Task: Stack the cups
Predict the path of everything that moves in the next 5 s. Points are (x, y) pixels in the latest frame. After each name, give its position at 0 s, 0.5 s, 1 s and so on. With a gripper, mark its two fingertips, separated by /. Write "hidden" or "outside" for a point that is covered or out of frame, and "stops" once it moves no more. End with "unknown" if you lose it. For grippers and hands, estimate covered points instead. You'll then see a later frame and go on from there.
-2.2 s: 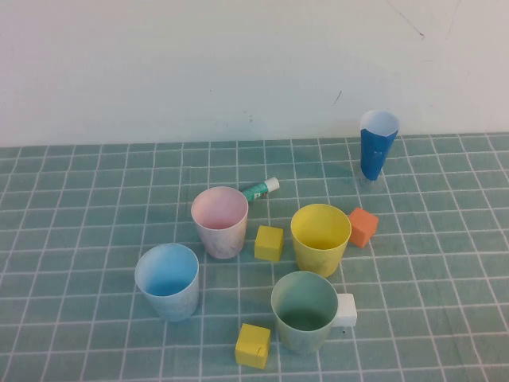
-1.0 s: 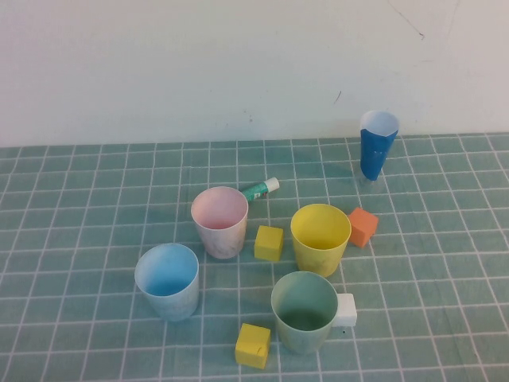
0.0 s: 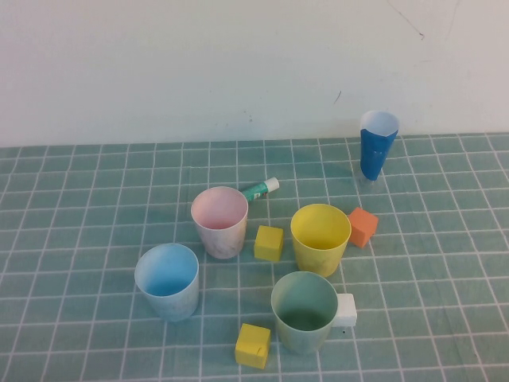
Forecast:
robot's left gripper: outside outside outside outside outside (61, 298)/(63, 299) (96, 304)/(124, 309) (114, 240)/(138, 247) (120, 255)/(143, 261) (121, 256)/(153, 262) (138, 279)/(163, 284)

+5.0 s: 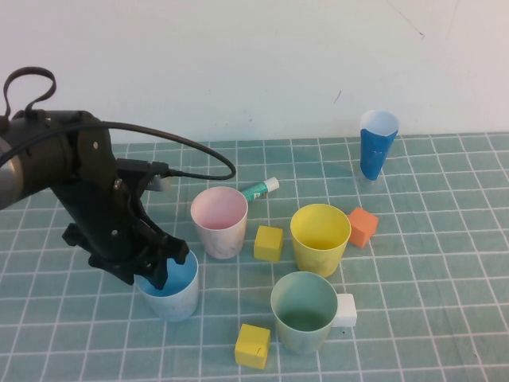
light blue cup: (167, 282) (173, 265) (163, 203) (184, 168) (204, 185) (215, 208) (218, 213) stops
robot's left gripper: (138, 279)/(163, 284) (153, 263)/(154, 263) (140, 185)/(141, 185) (170, 170)/(171, 170) (189, 183)/(190, 183) (184, 188)/(201, 193) (166, 152)/(170, 154) (102, 231)/(103, 231) (42, 326)/(43, 326) (23, 358)/(24, 358) (26, 361)/(26, 361)

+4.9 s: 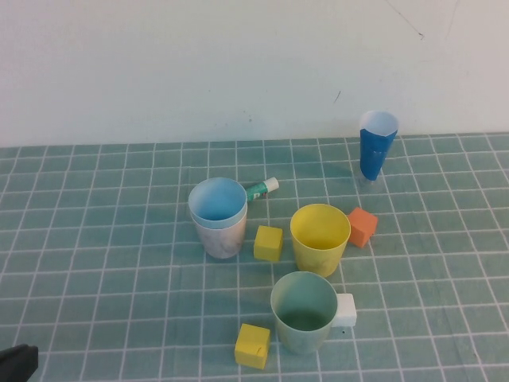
yellow cup: (321, 240) (321, 240) (321, 240) (321, 240) (321, 221) (323, 175) (296, 264) (301, 284) (303, 302) stops
robot's right gripper: outside (453, 189)/(453, 189) (375, 193)/(382, 186) (334, 217)/(352, 197) (327, 227)/(339, 216) (333, 163)/(334, 162) (315, 251)/(315, 249) (314, 249)/(315, 248) (308, 258)/(320, 242) (330, 263)/(353, 240) (307, 277)/(336, 260)

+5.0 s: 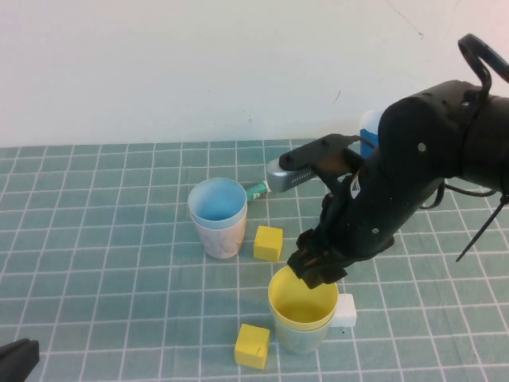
yellow cup: (303, 302) (297, 305) (318, 192) (247, 162) (239, 173) (231, 184) (223, 195) stops
green cup: (304, 312) (298, 314) (313, 199) (243, 170) (237, 182) (230, 193) (224, 205) stops
robot's right gripper: (307, 277)/(336, 260) (307, 299)/(316, 293) (329, 184)/(332, 182) (260, 150)/(262, 148) (238, 168)/(245, 163) (251, 109)/(267, 93) (264, 114)/(281, 91) (413, 145)/(436, 115) outside outside outside

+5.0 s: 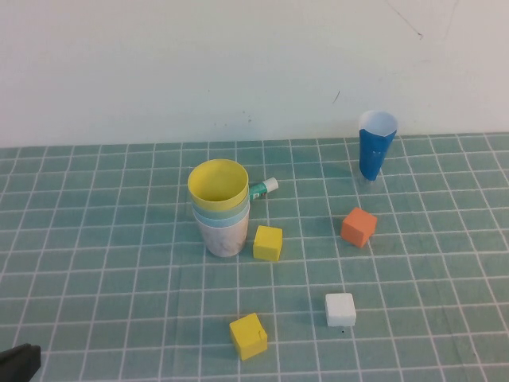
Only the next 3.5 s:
robot's left gripper: (29, 359)/(30, 359) (30, 361)/(30, 361) (30, 361)/(30, 361) (30, 361)/(30, 361) (33, 370)/(33, 370) outside outside outside

